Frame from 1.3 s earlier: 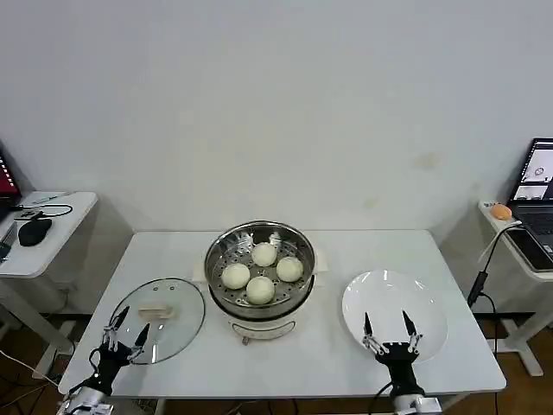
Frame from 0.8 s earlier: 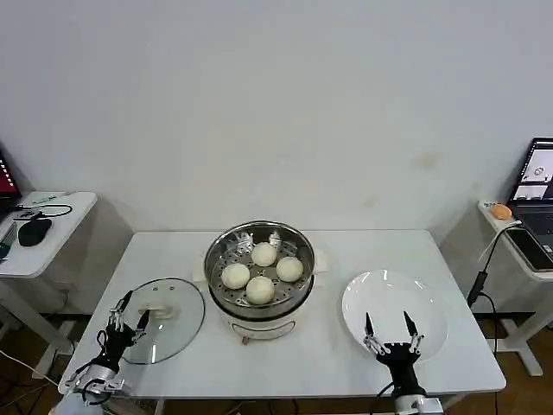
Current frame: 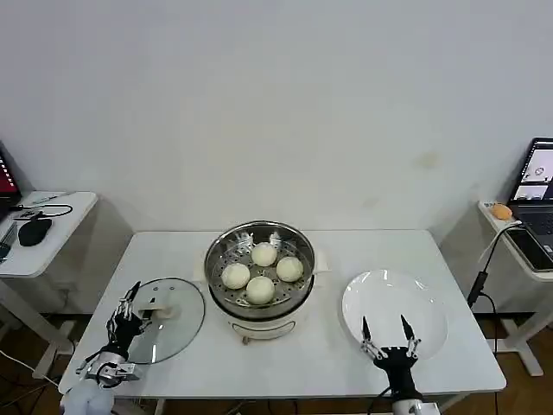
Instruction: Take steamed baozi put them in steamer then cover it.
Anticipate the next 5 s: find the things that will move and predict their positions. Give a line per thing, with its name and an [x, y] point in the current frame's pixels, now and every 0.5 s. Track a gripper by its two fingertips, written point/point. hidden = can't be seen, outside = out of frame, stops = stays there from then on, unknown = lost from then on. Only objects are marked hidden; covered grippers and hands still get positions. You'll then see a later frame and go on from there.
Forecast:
glass lid with cream handle: [158, 321] [157, 321] [149, 317] [130, 300] [135, 281] [162, 264] [193, 251] [239, 259] [257, 261] stops
robot's left gripper: [145, 284]/[157, 297] [153, 297]/[153, 297] [147, 298]/[147, 298] [123, 279]/[123, 279] [108, 252]/[108, 252] [132, 220]/[132, 220] [184, 221]/[184, 221] [233, 226]/[233, 226] [256, 230]/[256, 230] [260, 232]/[260, 232] [261, 235]/[261, 235]
robot's right gripper: [368, 313]/[400, 312] [367, 313]/[399, 312] [365, 313]/[397, 312] [362, 309]/[395, 307] [362, 308]/[395, 306] [360, 309]/[393, 307] [357, 310]/[390, 309] [354, 308]/[386, 307] [358, 306]/[390, 305] stops

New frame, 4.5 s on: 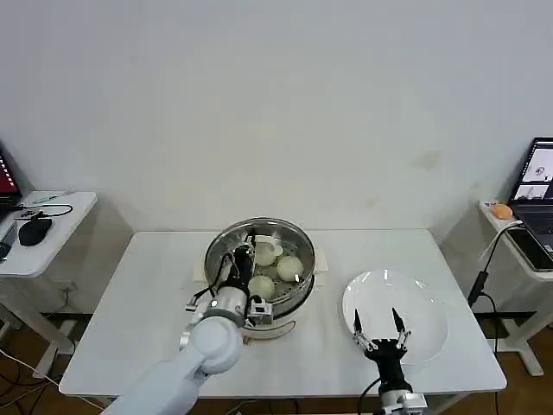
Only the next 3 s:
robot's left gripper: [260, 232]/[260, 232] [261, 235]/[261, 235] [263, 236]/[263, 236] [262, 236]/[262, 236] [261, 225]/[265, 247] [254, 225]/[259, 247] [227, 224]/[237, 246]

